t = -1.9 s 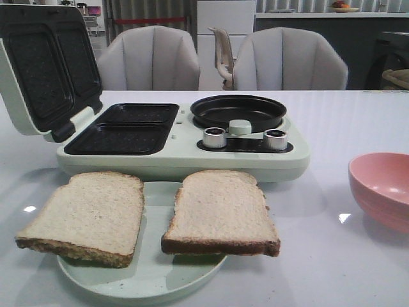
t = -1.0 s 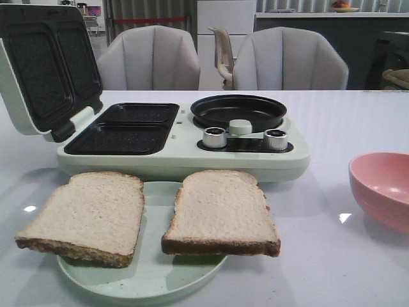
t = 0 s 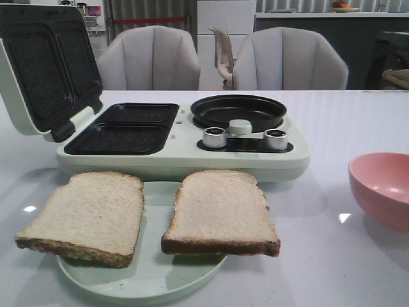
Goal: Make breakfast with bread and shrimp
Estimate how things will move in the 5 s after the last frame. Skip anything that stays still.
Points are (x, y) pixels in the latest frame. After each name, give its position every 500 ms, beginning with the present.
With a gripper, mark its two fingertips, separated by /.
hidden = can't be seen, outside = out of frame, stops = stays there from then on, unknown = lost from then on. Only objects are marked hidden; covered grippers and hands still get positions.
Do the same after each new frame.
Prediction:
bread slice with light crust: (86, 217) (86, 217) (86, 217) (86, 217) (86, 217) (89, 212) (77, 144) (94, 67) (119, 53) (141, 70) (139, 84)
robot's left gripper: outside outside outside outside (46, 196)/(36, 249) (64, 206)/(57, 240) (22, 152)/(22, 170) outside/(6, 16) (79, 4)/(83, 17) (114, 26)/(118, 36) (108, 64)/(111, 73)

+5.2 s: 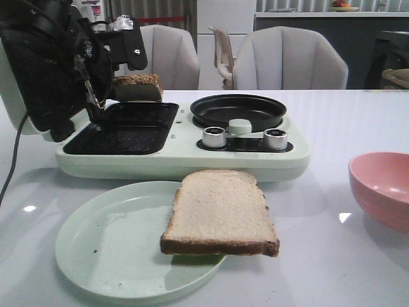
bread slice with light crust: (135, 88) (135, 94) (135, 101) (134, 107) stops
robot's left gripper: (108, 64)/(111, 74) (113, 62)/(118, 78) (125, 79)/(129, 95) (101, 51)/(107, 69) (69, 13)/(86, 30) outside outside outside outside outside outside
robot's right gripper: outside outside outside outside outside outside outside (376, 167)/outside (273, 198)/(317, 211) (238, 209)/(276, 221) (239, 210)/(259, 217)

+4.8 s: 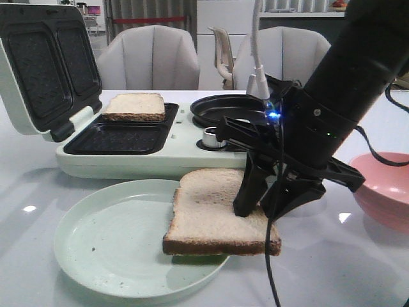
bread slice with dark crust: (221, 214) (222, 201) (173, 95) (126, 85) (120, 119) (120, 127) stops
robot's right gripper: (237, 212)/(262, 220) (238, 176)/(257, 183) (204, 60)/(223, 70) (139, 62)/(154, 70) (129, 104)/(153, 115) (154, 72)/(191, 77) outside outside outside stops

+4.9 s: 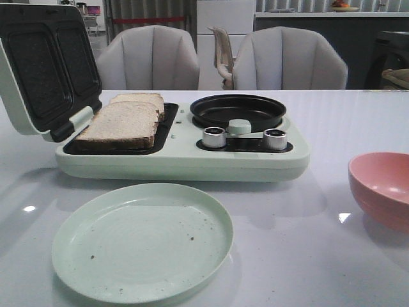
mint green sandwich maker lid: (47, 69) (47, 69) (47, 69) (49, 68) (90, 90) (123, 109) stops
robot's left gripper: outside outside outside outside (51, 15)/(57, 11) (46, 12)/(53, 8) outside outside outside outside outside

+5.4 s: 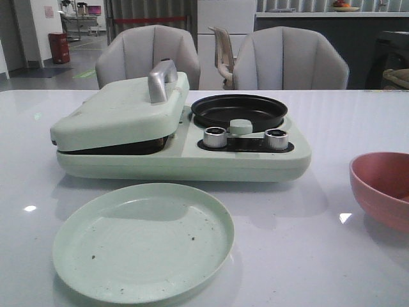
pink bowl: (389, 191) (385, 182) (385, 146) (329, 29) (271, 28) (256, 25) (262, 19) (322, 26) (384, 106) (395, 168) (392, 182)
shrimp: hidden hidden (394, 161) (325, 54) (267, 61) (255, 60) (244, 102) (240, 117) stops

